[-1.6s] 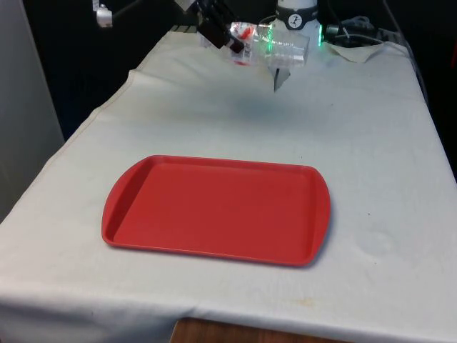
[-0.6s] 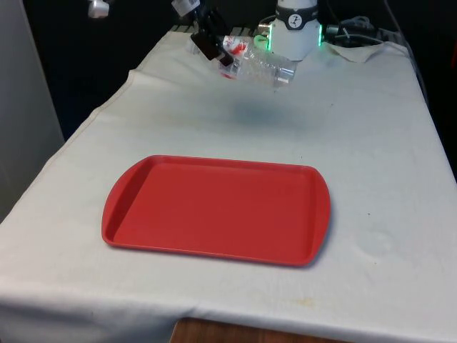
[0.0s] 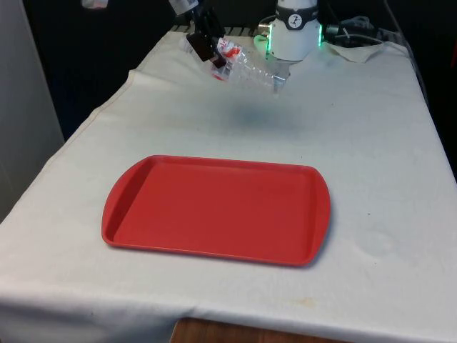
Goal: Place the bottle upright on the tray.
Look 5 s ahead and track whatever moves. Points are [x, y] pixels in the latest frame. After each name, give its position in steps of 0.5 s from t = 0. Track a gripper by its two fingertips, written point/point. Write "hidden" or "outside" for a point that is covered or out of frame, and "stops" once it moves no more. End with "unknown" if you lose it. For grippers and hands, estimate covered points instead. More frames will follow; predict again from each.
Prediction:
clear plastic bottle with white cap: [239, 62] [230, 59] [220, 56] [210, 52] [200, 50] [190, 52] [180, 54] [173, 54] [166, 55] [161, 55] [161, 55]
black two-finger gripper: [221, 65]/[222, 56] [213, 59]/[214, 51] [204, 54]/[205, 46] [195, 49]/[197, 42] [186, 48]/[188, 41] [177, 49]/[179, 42] [168, 51]/[170, 44] [162, 51]/[164, 44] [155, 51]/[158, 44] [151, 52]/[153, 44] [152, 52]/[153, 44]

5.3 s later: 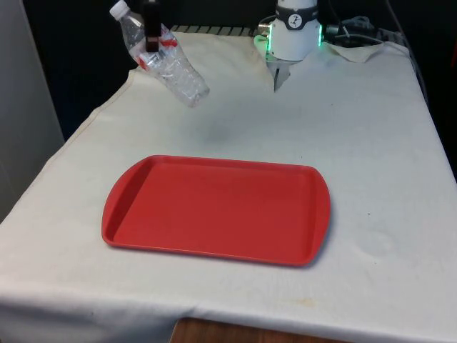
black two-finger gripper: [152, 52]/[152, 44] [154, 52]/[151, 45] [154, 54]/[151, 46] [155, 54]/[150, 47] [156, 55]/[149, 48] [156, 55]/[148, 48] [157, 55]/[146, 49] [158, 56]/[145, 50] [159, 57]/[145, 51] [159, 58]/[144, 52] [160, 59]/[143, 54]

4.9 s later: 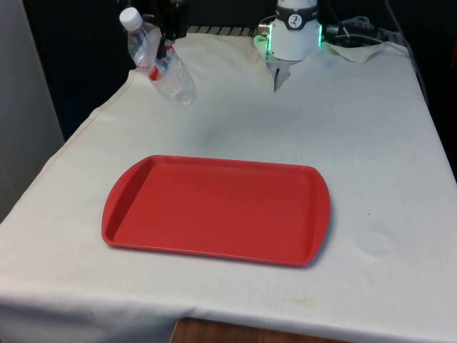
clear plastic bottle with white cap: [159, 59] [159, 59] [160, 59] [161, 61] [159, 68] [157, 78] [154, 91] [161, 97] [170, 97] stops
black two-finger gripper: [160, 59]/[143, 54] [161, 59]/[142, 55] [163, 59]/[142, 56] [166, 60]/[143, 58] [164, 67]/[141, 66] [163, 77]/[139, 76] [161, 91]/[136, 91] [169, 96]/[144, 96] [180, 96]/[154, 97] [184, 98]/[157, 97] [186, 98]/[158, 96]

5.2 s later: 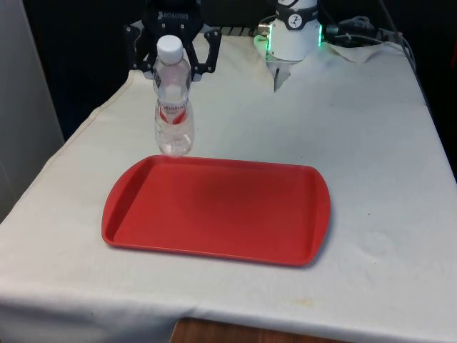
clear plastic bottle with white cap: [173, 98] [179, 101] [187, 102] [195, 107] [199, 111] [203, 118] [206, 124] [208, 128] [210, 131] [211, 136] [213, 141]
black two-finger gripper: [186, 99]/[159, 96] [192, 102]/[165, 101] [200, 101]/[172, 101] [208, 105]/[179, 107] [212, 109]/[184, 113] [216, 115]/[188, 119] [219, 121]/[191, 125] [220, 125]/[193, 130] [223, 128]/[196, 133] [224, 132]/[199, 138] [225, 138]/[200, 143]

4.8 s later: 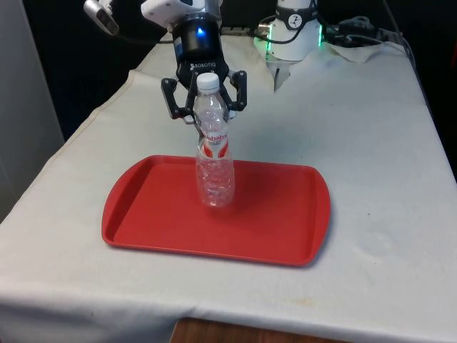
clear plastic bottle with white cap: [213, 141] [214, 141] [210, 147] [206, 153] [202, 156] [202, 156] [203, 157] [205, 158] stops
black two-finger gripper: [225, 138]/[200, 143] [226, 138]/[201, 143] [223, 143]/[197, 148] [219, 149]/[192, 153] [215, 151]/[188, 155] [216, 152]/[189, 156] [217, 152]/[190, 156] [218, 153]/[191, 158] stops

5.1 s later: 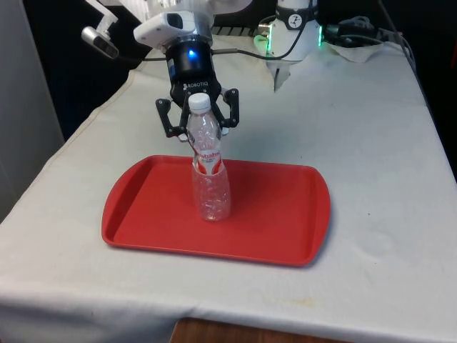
clear plastic bottle with white cap: [208, 159] [209, 158] [210, 158] [211, 158] [212, 159] [214, 160] [216, 161] stops
black two-finger gripper: [221, 154]/[194, 159] [222, 153]/[196, 158] [223, 153]/[197, 158] [224, 153]/[198, 158] [225, 154]/[199, 159] [230, 151]/[197, 158] [241, 144]/[188, 155] [243, 138]/[186, 150] [244, 133]/[186, 145] [244, 123]/[185, 135] [243, 110]/[183, 122]

